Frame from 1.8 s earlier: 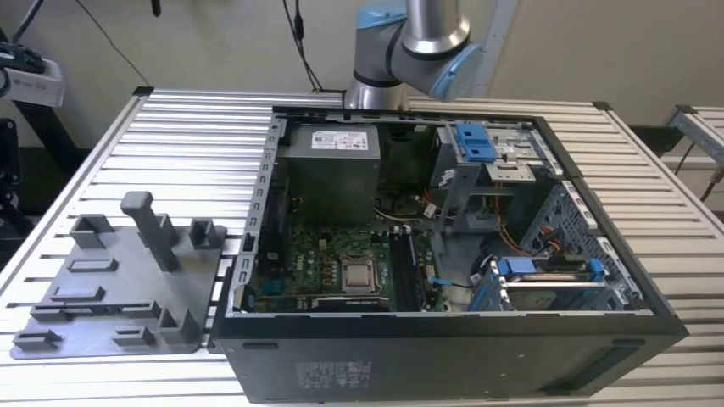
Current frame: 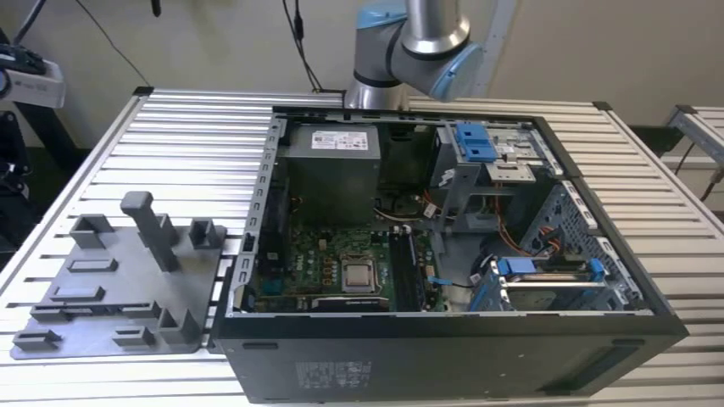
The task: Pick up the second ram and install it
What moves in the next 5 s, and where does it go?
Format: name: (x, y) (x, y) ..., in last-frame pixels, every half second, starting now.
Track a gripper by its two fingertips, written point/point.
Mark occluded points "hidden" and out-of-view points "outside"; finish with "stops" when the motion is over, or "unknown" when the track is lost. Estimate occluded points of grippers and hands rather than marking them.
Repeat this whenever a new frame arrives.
gripper: (29, 223)/(12, 250) (34, 228)/(17, 255) (38, 233)/(22, 259) (43, 238)/(27, 264) (47, 243)/(32, 269) (50, 246)/(35, 272) (54, 250)/(39, 276) (57, 253)/(43, 279) (60, 255)/(46, 281) (63, 258)/(50, 284) (68, 263)/(55, 288)

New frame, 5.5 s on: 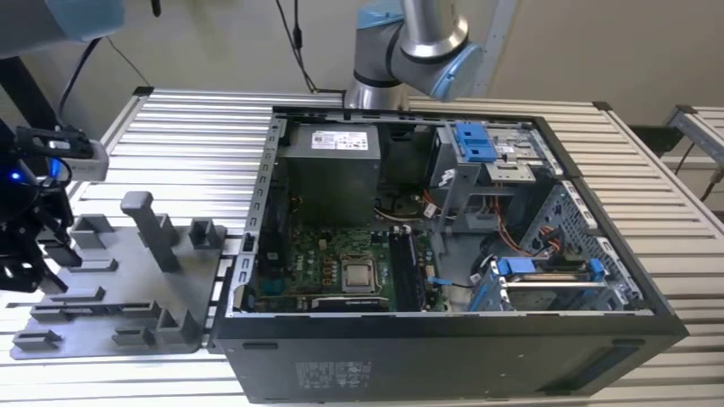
gripper: (71, 267)/(59, 292) (74, 269)/(62, 294) (76, 271)/(64, 296) (79, 274)/(67, 299) (81, 277)/(69, 302) (81, 280)/(70, 305) (81, 282)/(70, 307) (85, 286)/(74, 311) (88, 289)/(77, 313) (89, 291)/(78, 316) (91, 294)/(81, 318)

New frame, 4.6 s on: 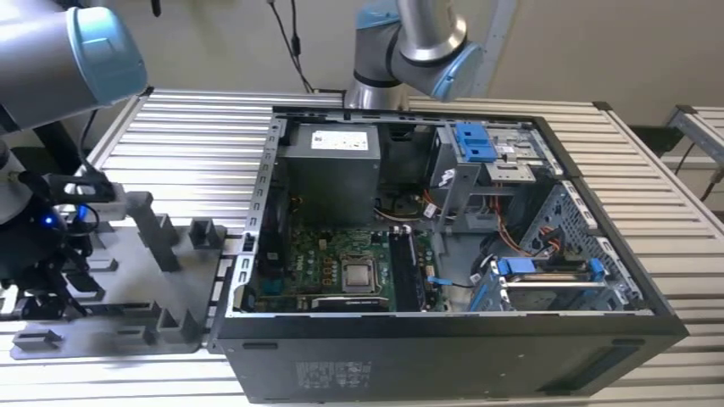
gripper: (89, 292)/(79, 316) (91, 294)/(81, 319) (88, 295)/(78, 319) (91, 296)/(81, 320) (94, 297)/(84, 321) (95, 298)/(85, 322) (96, 299)/(86, 324) (96, 300)/(86, 324) (94, 306)/(89, 317) stops

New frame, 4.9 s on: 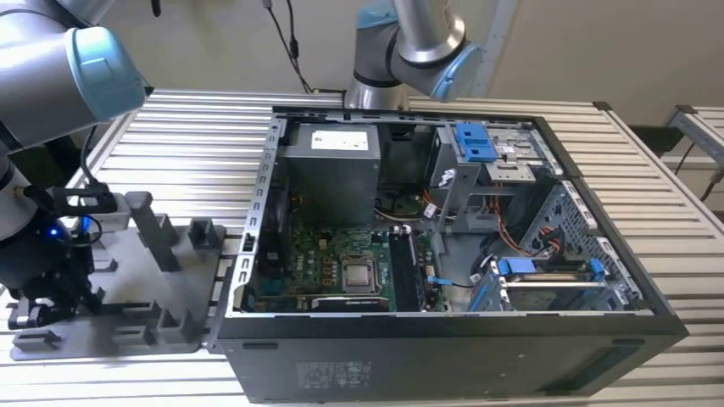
gray RAM stick: (94, 310) (94, 310) (94, 310) (93, 309) (91, 306) (89, 303) (87, 301) stops
gripper: (92, 310)/(91, 313) (92, 310)/(91, 313) (92, 310)/(91, 313) (91, 309)/(90, 312) (88, 306)/(87, 309) (86, 304)/(85, 307) (84, 302)/(83, 305) stops

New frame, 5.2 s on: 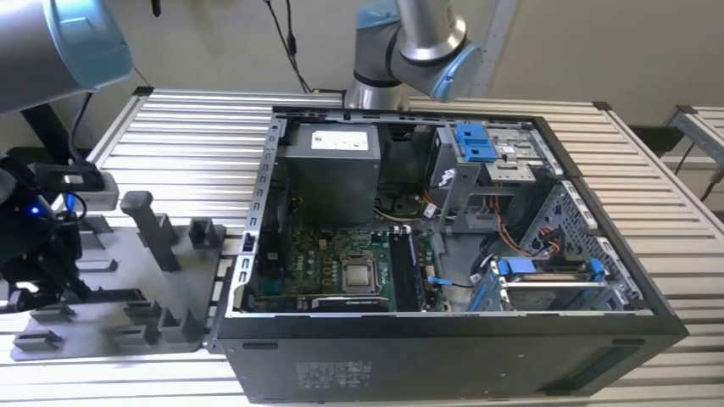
gray RAM stick: (84, 296) (83, 295) (82, 295) (81, 293) (80, 292) (78, 289) (76, 286) (74, 283) (72, 281) stops
gripper: (80, 298)/(79, 301) (79, 297)/(78, 300) (78, 296)/(77, 299) (77, 294)/(75, 298) (75, 293)/(74, 296) (74, 291)/(72, 294) (71, 288)/(69, 291) (68, 285)/(66, 288) (65, 282)/(63, 285) stops

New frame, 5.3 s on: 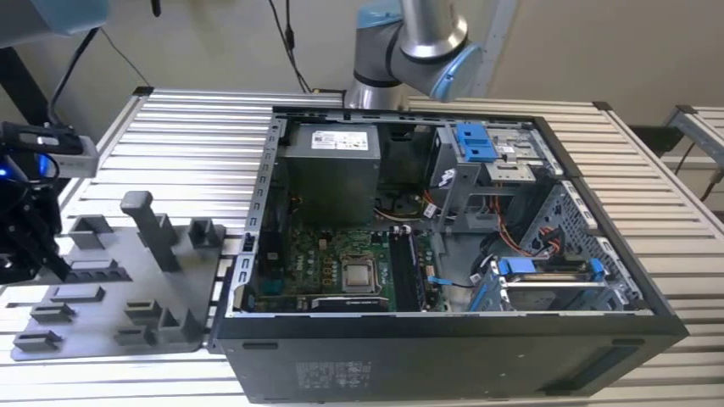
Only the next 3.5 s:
gray RAM stick: (68, 276) (65, 273) (64, 271) (62, 269) (59, 266) (58, 264) (56, 262) (54, 259)
gripper: (60, 277)/(58, 280) (58, 274)/(56, 277) (55, 271)/(53, 275) (53, 270)/(52, 273) (51, 267)/(49, 271) (50, 265)/(48, 269) (46, 262)/(45, 266) (44, 260)/(42, 263)

